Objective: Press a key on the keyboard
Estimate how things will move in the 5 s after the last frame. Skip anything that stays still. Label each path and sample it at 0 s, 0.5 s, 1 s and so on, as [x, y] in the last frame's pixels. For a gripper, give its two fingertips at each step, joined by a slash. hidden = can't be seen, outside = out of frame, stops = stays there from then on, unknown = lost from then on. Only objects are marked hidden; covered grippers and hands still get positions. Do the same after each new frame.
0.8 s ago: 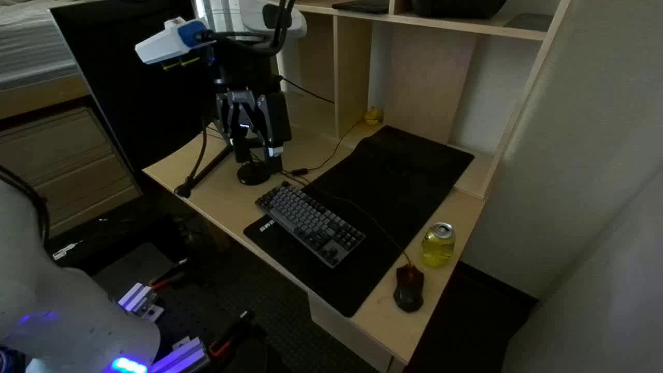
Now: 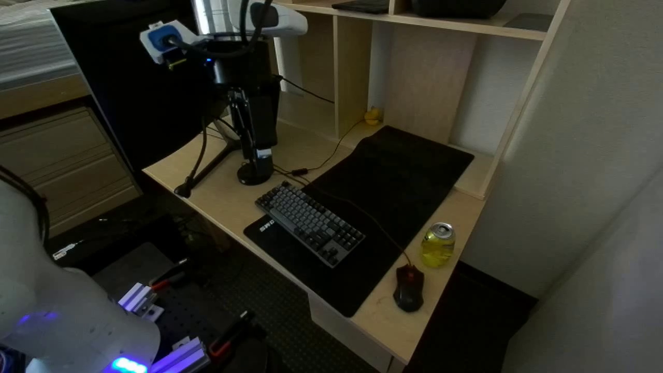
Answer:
black robot gripper: [252, 162]/[265, 176] [273, 182]/[277, 190] [297, 183]/[297, 188] [319, 182]/[317, 184] [331, 190]/[329, 192] [341, 202]/[339, 204] [340, 205]/[338, 207] [339, 208]/[337, 210] [338, 216]/[336, 218] [338, 225]/[336, 227] [344, 212]/[341, 214]

